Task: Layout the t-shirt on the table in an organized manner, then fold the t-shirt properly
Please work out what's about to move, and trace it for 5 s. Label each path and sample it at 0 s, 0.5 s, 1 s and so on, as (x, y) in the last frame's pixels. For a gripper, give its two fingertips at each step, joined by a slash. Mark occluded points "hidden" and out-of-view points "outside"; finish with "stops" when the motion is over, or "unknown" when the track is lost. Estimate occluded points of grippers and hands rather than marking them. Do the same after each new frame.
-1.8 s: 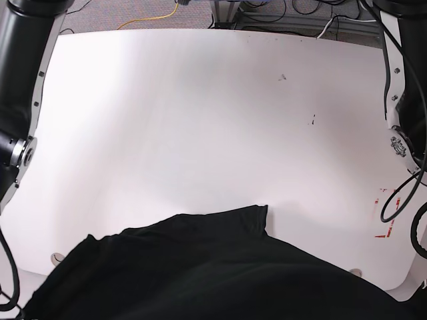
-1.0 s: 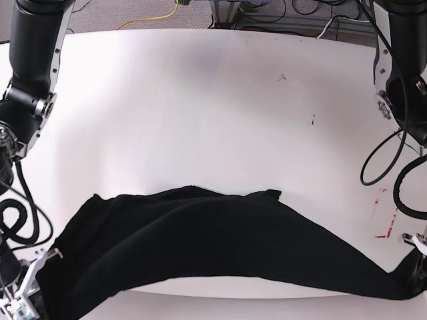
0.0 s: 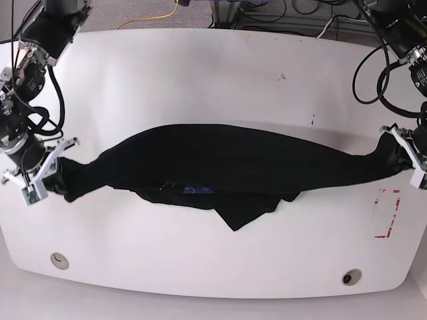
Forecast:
black printed t-shirt: (223, 165) (227, 147) (231, 132) (235, 127) (235, 127) (235, 127) (235, 127) (235, 127) (235, 127) (234, 125) (235, 119)
robot's left gripper: (389, 170)/(389, 170) (396, 126)/(395, 126) (404, 111)/(404, 111) (406, 107)/(406, 107) (405, 108)/(405, 108) (405, 108)/(405, 108) (405, 108)/(404, 108) (402, 107)/(401, 107) (401, 107)/(401, 107) (402, 113)/(402, 113) (421, 116)/(421, 116)
robot's right gripper: (62, 196)/(61, 196) (73, 131)/(73, 132) (84, 103)/(83, 103) (100, 86)/(73, 92) (101, 129)/(65, 137) (109, 159)/(81, 160) (113, 158)/(89, 154) (126, 154)/(103, 150) (126, 146)/(119, 145) (120, 143)/(120, 143) (120, 128)/(119, 128)

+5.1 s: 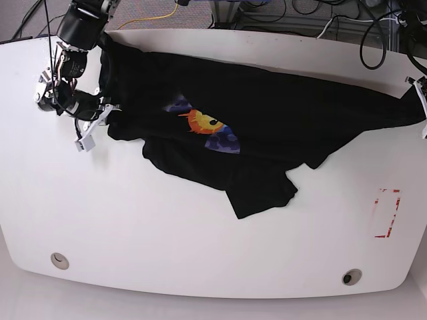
robot's left gripper: (424, 115)/(424, 114) outside/(424, 113) outside (365, 180)/(346, 172) (337, 184)/(319, 178) (320, 172)/(304, 167) (315, 172)/(299, 166) (313, 170)/(304, 167) (316, 163)/(316, 163) (331, 162)/(331, 162) (337, 167)/(330, 164)

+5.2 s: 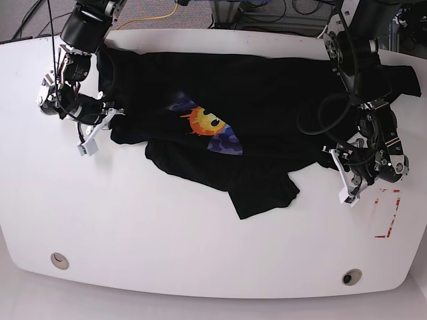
black printed t-shirt: (239, 115) (239, 115) (239, 115) (239, 115) (239, 115) (239, 115) (239, 115) (239, 115) (241, 116) (244, 119) (248, 124)
robot's left gripper: (340, 169)/(328, 164) (336, 173)/(324, 169) (330, 174)/(314, 169) (330, 172)/(314, 167) (325, 170)/(310, 165) (322, 166)/(308, 161) (316, 163)/(307, 159) (315, 161)/(311, 160) (322, 176)/(319, 174) (330, 184)/(329, 183) (339, 196)/(338, 196)

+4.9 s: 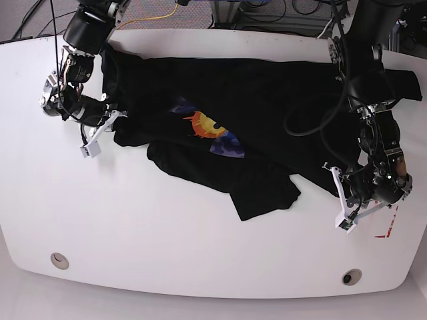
black printed t-shirt: (247, 121) (252, 139) (249, 191) (236, 252) (208, 286) (216, 281) (224, 268) (209, 238) (194, 209) (190, 180) (206, 155)
robot's left gripper: (338, 195)/(337, 194) (344, 211)/(343, 211) (355, 263)/(354, 263) outside outside outside outside outside (404, 274)/(403, 274) (387, 204)/(386, 203) (398, 144)/(397, 144)
robot's right gripper: (130, 133)/(130, 133) (129, 146)/(128, 146) (102, 210)/(102, 210) (67, 283)/(66, 283) outside outside outside (18, 319)/(17, 319) (39, 251)/(39, 251) (59, 179)/(59, 179) (83, 124)/(82, 124)

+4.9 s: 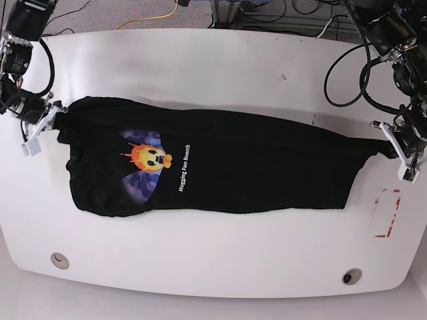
black printed t-shirt: (204, 159) (214, 139) (224, 120) (230, 109) stops
robot's left gripper: (393, 154)/(392, 154) (410, 110)/(409, 110) (408, 97)/(407, 97) (411, 99)/(399, 95) (419, 105)/(405, 99) (422, 144)/(408, 139) (419, 153)/(404, 148) (419, 177)/(404, 173) (409, 171)/(394, 169) (412, 158)/(400, 160) (395, 152)/(378, 154)
robot's right gripper: (77, 134)/(76, 134) (101, 94)/(101, 94) (115, 78)/(104, 78) (109, 91)/(87, 91) (90, 126)/(66, 124) (85, 176)/(62, 168) (100, 183)/(76, 174) (119, 182)/(97, 172) (118, 174)/(115, 173) (120, 166)/(119, 166) (119, 166)/(119, 166)

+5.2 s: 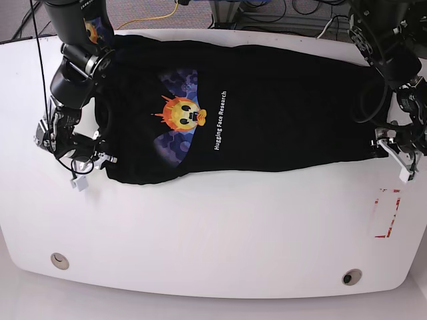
black printed t-shirt: (231, 108) (231, 108) (235, 117) (230, 169) (215, 146) (217, 123) (221, 113) (222, 112) (223, 111) (225, 112) (227, 113)
robot's left gripper: (388, 155)/(370, 157) (367, 159)/(357, 159) (366, 185)/(366, 185) (382, 220)/(381, 220) (374, 157)/(374, 157) (364, 110)/(363, 110) (367, 101)/(361, 98) (373, 104)/(358, 97) (388, 102)/(373, 97) (384, 102)/(369, 99) (390, 106)/(375, 104)
robot's right gripper: (119, 166)/(119, 166) (119, 166)/(119, 166) (118, 170)/(117, 170) (94, 198)/(94, 198) (100, 147)/(100, 147) (102, 123)/(101, 123) (101, 109)/(100, 109) (102, 109)/(102, 109) (103, 109)/(103, 109) (107, 109)/(106, 109) (107, 109)/(107, 109)

